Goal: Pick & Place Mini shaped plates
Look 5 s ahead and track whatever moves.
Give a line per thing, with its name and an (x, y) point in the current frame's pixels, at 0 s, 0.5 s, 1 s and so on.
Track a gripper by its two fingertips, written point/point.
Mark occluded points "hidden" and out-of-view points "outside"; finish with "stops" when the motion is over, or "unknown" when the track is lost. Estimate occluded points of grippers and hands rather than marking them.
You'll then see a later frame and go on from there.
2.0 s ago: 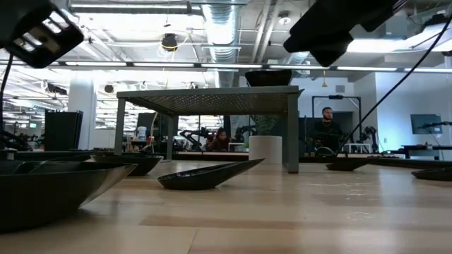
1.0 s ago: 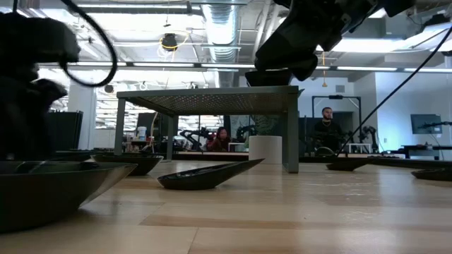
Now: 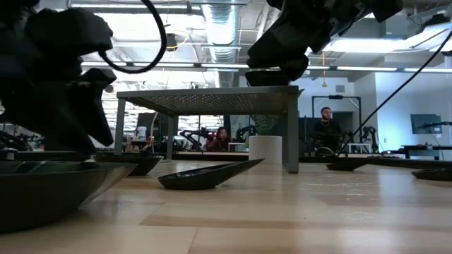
black teardrop mini plate: (128, 164) (131, 158) (161, 126) (198, 87) (204, 85) (204, 90) stops
black teardrop mini plate: (46, 193) (46, 193) (46, 193) (46, 193) (46, 193) (46, 193) (46, 193) (46, 193) (46, 193) (33, 170) hidden
robot's left gripper: (109, 146)/(92, 155) (109, 166)/(103, 171) (136, 45)/(135, 45) (203, 71)/(203, 71) (206, 92)/(205, 93) (211, 77)/(210, 79) outside outside outside outside outside
robot's right gripper: (249, 56)/(248, 64) (254, 50)/(252, 59) (255, 50)/(253, 59) (255, 73)/(253, 81) (258, 70)/(255, 79) (258, 70)/(255, 79) (260, 74)/(257, 83) (236, 37)/(233, 47) (238, 34)/(235, 45) stops

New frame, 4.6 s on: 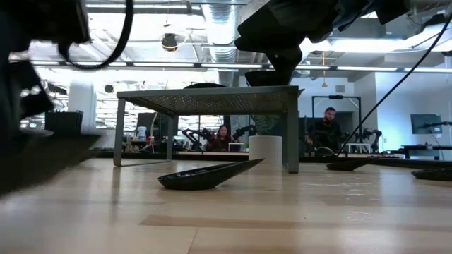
black teardrop mini plate: (28, 162) hidden (198, 56) (205, 76) (207, 86) stops
robot's left gripper: (2, 141)/(1, 140) outside (192, 58)/(192, 57) (197, 81)/(197, 81) (201, 78)/(201, 77) (206, 57)/(206, 52) outside (57, 11)/outside (63, 7)/outside (82, 3)/outside (92, 4)/outside
robot's right gripper: (239, 33)/(236, 44) (238, 35)/(235, 45) (231, 48)/(230, 56) (237, 58)/(235, 65) (236, 58)/(234, 65) (236, 58)/(234, 65) (233, 25)/(230, 36) outside outside outside outside

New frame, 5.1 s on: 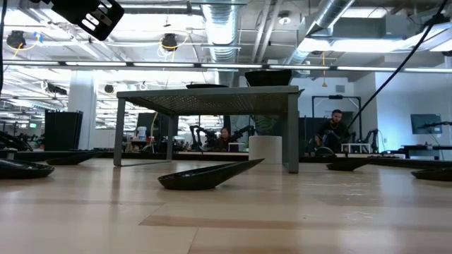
black teardrop mini plate: hidden hidden hidden hidden hidden (246, 27) (238, 38) (227, 52) (216, 66) (212, 74) (209, 81)
robot's left gripper: (92, 4)/outside (92, 4)/outside (92, 4)/outside (92, 2)/outside outside outside outside outside outside outside outside
robot's right gripper: outside outside outside outside outside outside (218, 20)/(218, 20) (222, 49)/(222, 49) (226, 67)/(226, 67) (223, 75)/(223, 75) (211, 49)/(211, 48)

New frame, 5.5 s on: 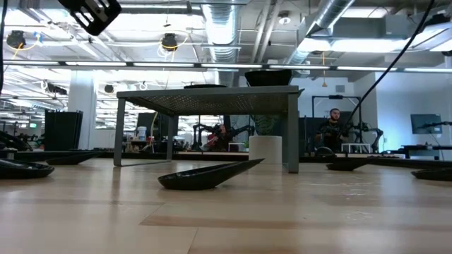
black teardrop mini plate: hidden hidden hidden hidden hidden hidden (13, 93) (63, 91) (90, 96) (102, 94) (125, 70)
robot's left gripper: outside outside outside outside outside outside outside (58, 68)/(57, 67) (81, 69)/(80, 68) (91, 71)/(90, 70) (71, 55)/(65, 46)
robot's right gripper: outside outside/(252, 2) (163, 14)/(161, 23) (169, 30)/(167, 39) (163, 31)/(163, 40) (153, 12)/(153, 20) outside/(124, 1) (86, 20)/(91, 37) (103, 63)/(105, 70) (106, 69)/(106, 70) (107, 75)/(107, 76)

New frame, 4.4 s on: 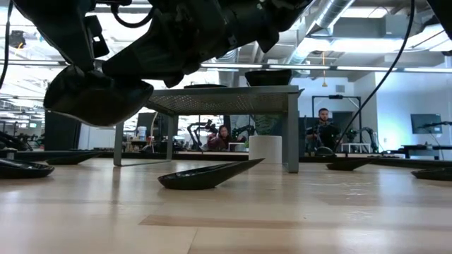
black teardrop mini plate: (98, 95) (118, 81) (154, 38) (199, 38) (207, 59) (211, 70) (214, 78) (214, 80) (214, 80) (216, 87) (216, 89)
robot's left gripper: (90, 70)/(90, 70) (88, 68)/(83, 61) outside outside outside outside outside outside (211, 32)/(211, 32) (228, 86)/(228, 86) (228, 67)/(228, 67)
robot's right gripper: (105, 67)/(106, 70) (104, 69)/(104, 70) outside (215, 22)/(215, 22) (215, 61)/(215, 60) (215, 61)/(214, 60) (216, 62)/(213, 60) (211, 4)/(209, 2) outside (275, 28)/(274, 28) (271, 25)/(271, 25)

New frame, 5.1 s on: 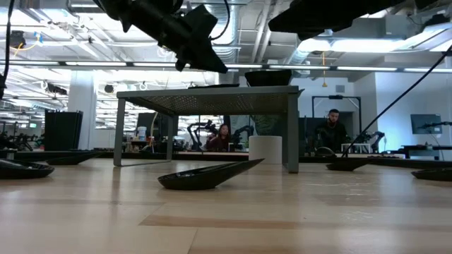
black teardrop mini plate: (216, 89) (216, 88) (208, 90) (210, 89) (212, 88) (210, 85) stops
robot's left gripper: (227, 69)/(227, 69) (210, 90)/(210, 90) (206, 93)/(206, 93) (209, 93)/(209, 93) (213, 88)/(213, 88) (209, 75)/(209, 75) (187, 72)/(187, 72) (179, 86)/(179, 86) (201, 87)/(201, 87) (203, 71)/(203, 71) (210, 90)/(210, 90)
robot's right gripper: (270, 26)/(270, 26) (266, 31)/(266, 31) (267, 30)/(266, 30) (266, 30)/(266, 31) (240, 28)/(240, 28) (220, 35)/(220, 35) (226, 17)/(226, 17) (225, 10)/(225, 10) stops

